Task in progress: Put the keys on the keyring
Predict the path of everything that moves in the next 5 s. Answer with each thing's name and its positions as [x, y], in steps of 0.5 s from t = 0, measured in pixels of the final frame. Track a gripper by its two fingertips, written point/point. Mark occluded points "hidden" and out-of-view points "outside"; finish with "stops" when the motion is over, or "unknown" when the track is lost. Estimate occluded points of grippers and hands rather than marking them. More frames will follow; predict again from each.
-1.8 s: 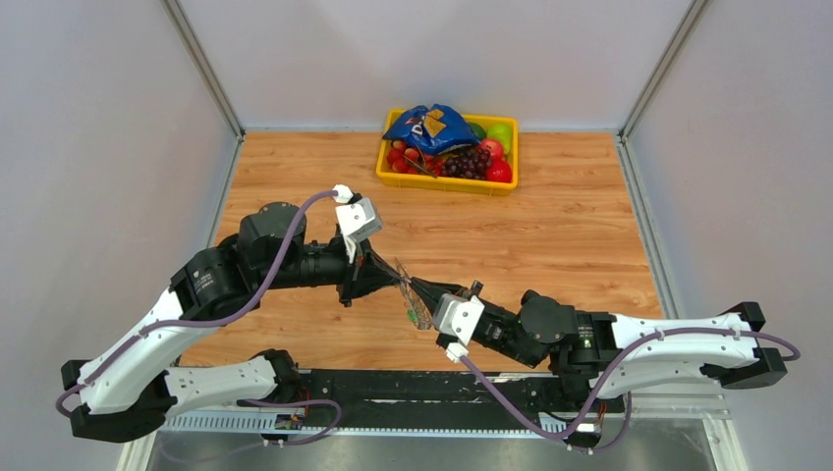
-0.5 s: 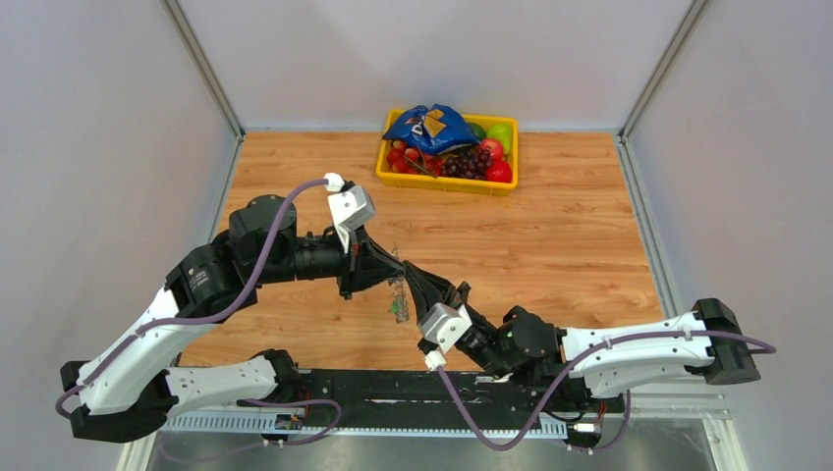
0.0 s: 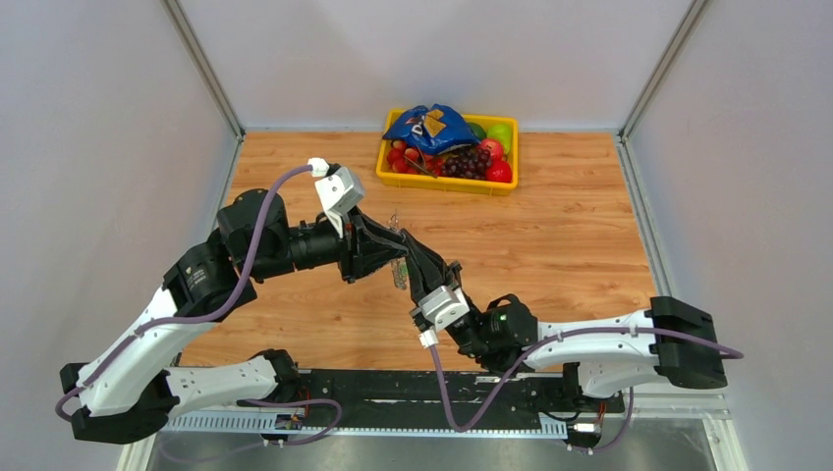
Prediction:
large metal keyring: [397, 252] [389, 252] [391, 247] [393, 240] [397, 232] [400, 233] [404, 231] [416, 228] [460, 237] [444, 267] [430, 283]
green-tagged key: [402, 273] hidden hidden [394, 270] [400, 261] hidden hidden [409, 254] hidden hidden hidden
robot's left gripper: [406, 244]/[411, 252] [397, 238]/[405, 253] [392, 234]/[401, 253] [396, 221]/[409, 244] [396, 213]/[410, 237] [392, 197]/[408, 225] [386, 192]/[402, 224] [372, 199]/[391, 230] [370, 221]/[388, 250] [390, 234]/[397, 272] [411, 251]/[407, 294]
robot's right gripper: [400, 230]/[400, 230] [390, 224]/[390, 224] [387, 220]/[387, 220] [394, 213]/[394, 213] [397, 207]/[397, 207] [397, 207]/[397, 207] [396, 207]/[396, 207] [435, 193]/[435, 193] [462, 230]/[462, 230] [454, 272]/[454, 272] [449, 275]/[449, 275]

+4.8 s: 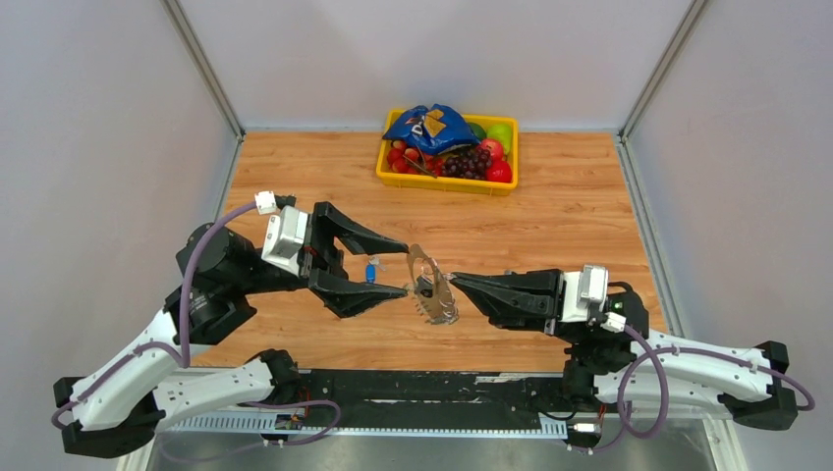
large metal keyring: [432, 285] [426, 280] [426, 278] [438, 283] [443, 298] [436, 297] [425, 276] [416, 263] [380, 267] [332, 256] [315, 259]
green-tagged key: hidden hidden [402, 293] hidden [462, 324] [448, 324] [428, 292] [424, 289] [389, 293] [340, 276] hidden
robot's left gripper: [408, 248]/[408, 289] [409, 256]/[403, 293] [429, 254]/[426, 273] [434, 251]/[432, 269] [435, 256]/[434, 265] [434, 262]/[434, 262] [426, 249]/[426, 249] [412, 231]/[412, 231] [369, 236]/[369, 236] [323, 235]/[323, 235] [298, 240]/[298, 240]
robot's right gripper: [452, 279]/[452, 279] [447, 264]/[447, 264] [446, 260]/[446, 260] [447, 260]/[447, 260] [440, 260]/[440, 260] [440, 260]/[440, 260] [453, 261]/[456, 250] [445, 239]/[458, 216] [409, 248]/[427, 233] [389, 268]/[403, 260] [357, 259]/[368, 254]

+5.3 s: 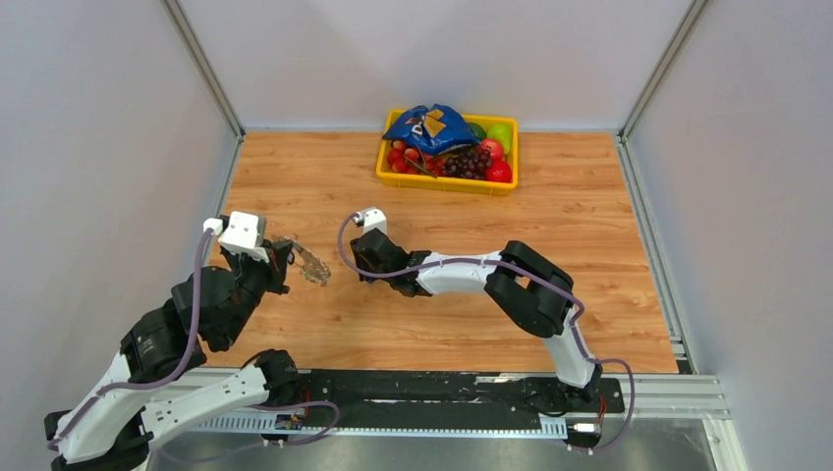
robot's right gripper: [359, 263]/[371, 259] [362, 262]/[370, 259] [368, 260]/[370, 259] [379, 261]/[379, 261] [386, 254]/[386, 254] [372, 258]/[387, 252] [370, 259]/[385, 254] [377, 261]/[389, 256] [382, 262]/[388, 260] [387, 261]/[387, 261] [395, 257]/[395, 257]

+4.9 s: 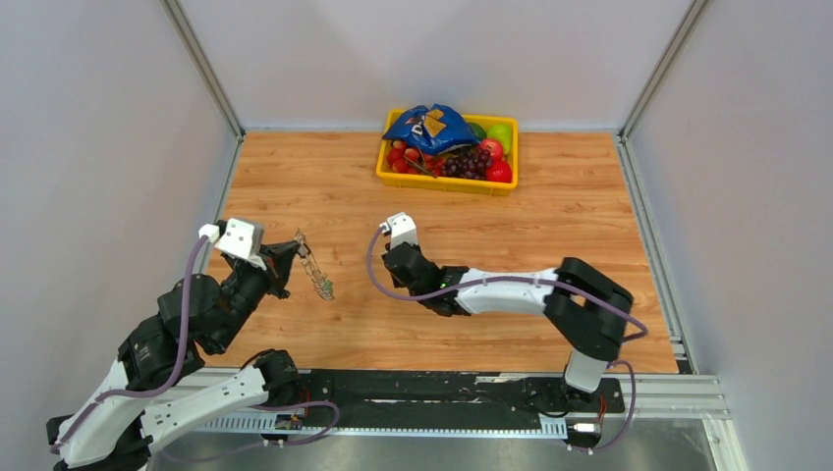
large metal keyring: [315, 267] [329, 268] [370, 281] [394, 310] [392, 305] [390, 298] [388, 295] [388, 282] stops
blue-tagged key: hidden [392, 269] [407, 305] [409, 307] [404, 298] [399, 283] [395, 268] [387, 269] stops
green-tagged key: [327, 286] [334, 286] [372, 299] [396, 332] [400, 319] [400, 315] [399, 316] [397, 296] [390, 300] [398, 306] [388, 294]
robot's left gripper: [298, 242]/[298, 242] [319, 243]/[319, 243] [361, 260]/[361, 260] [385, 283]/[385, 283] [387, 284]/[387, 284] [386, 264]/[386, 264] [384, 261]/[384, 261] [382, 261]/[382, 261] stops
robot's right gripper: [395, 260]/[395, 260] [391, 261]/[391, 261] [405, 295]/[405, 295] [406, 298]/[406, 298] [401, 288]/[401, 288] [390, 275]/[390, 275] [392, 256]/[392, 256] [383, 257]/[383, 257] [379, 261]/[379, 261] [375, 262]/[375, 262] [378, 254]/[378, 254]

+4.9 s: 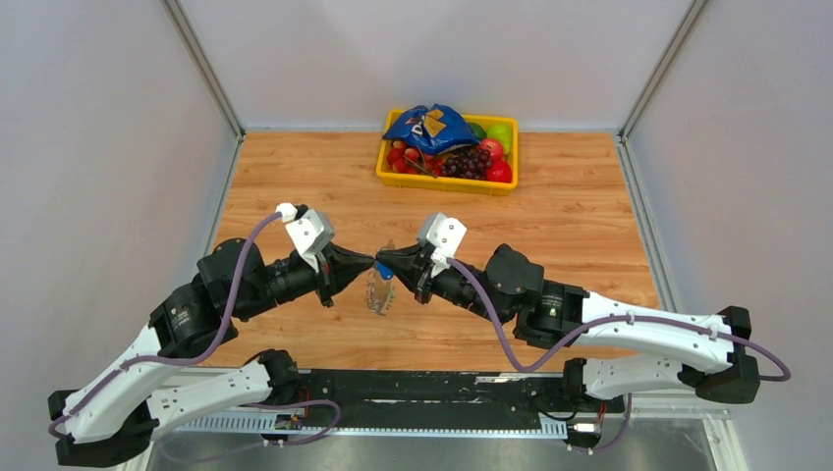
large metal keyring: [381, 281] [380, 282] [384, 295] [384, 298] [383, 309] [380, 319] [376, 328] [371, 338] [369, 345] stops
blue-tagged key: [384, 269] [388, 269] [389, 277] [386, 283] [389, 293] [394, 305] [397, 314] [400, 323] [398, 330] [397, 333] [396, 337]
green-tagged key: [389, 294] [384, 295] [375, 316] [384, 318] [395, 324] [397, 331] [391, 345] [385, 360] hidden hidden hidden
robot's left gripper: [376, 260]/[376, 260] [373, 260]/[373, 260] [371, 266]/[371, 266] [369, 268]/[369, 268] [378, 282]/[378, 282] [379, 289]/[379, 289] [378, 291]/[378, 291] [368, 298]/[368, 311] [377, 303]/[376, 325] stops
robot's right gripper: [378, 255]/[378, 255] [383, 250]/[383, 250] [388, 261]/[391, 257] [396, 284]/[406, 260] [392, 299]/[397, 271] [384, 303]/[386, 285] [383, 296]/[383, 296] [388, 299]/[388, 299] [375, 318]/[375, 318] stops

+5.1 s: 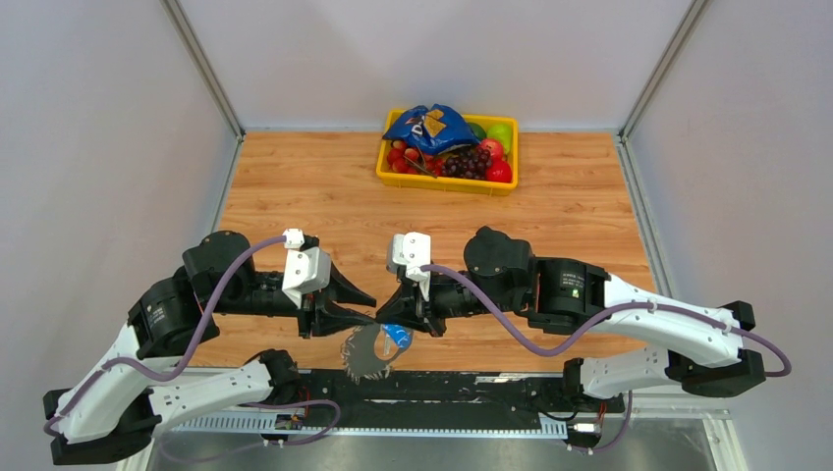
large metal keyring: [371, 349] [379, 340] [386, 332] [384, 327] [380, 323] [378, 346] [373, 335] [371, 341] [370, 347] [371, 347] [362, 337]
blue-tagged key: [396, 337] [392, 322] [389, 308] [386, 310] [384, 317] [384, 327] [381, 328] [376, 334] [371, 334] [372, 334] [366, 342]
green-tagged key: hidden hidden hidden hidden hidden hidden [392, 344] hidden [385, 367] [386, 367] hidden
robot's left gripper: [377, 304]/[377, 320] [379, 313]/[379, 313] [380, 306]/[380, 306] [377, 298]/[377, 298] [376, 306]/[376, 306] [374, 312]/[374, 312] [372, 313]/[372, 313] stops
robot's right gripper: [377, 317]/[377, 317] [379, 317]/[379, 317] [383, 318]/[385, 304] [404, 303]/[408, 282] [392, 317]/[392, 295] [384, 323]/[383, 304] [380, 319]/[379, 312] [374, 324]/[373, 311] [373, 323]/[373, 323] stops

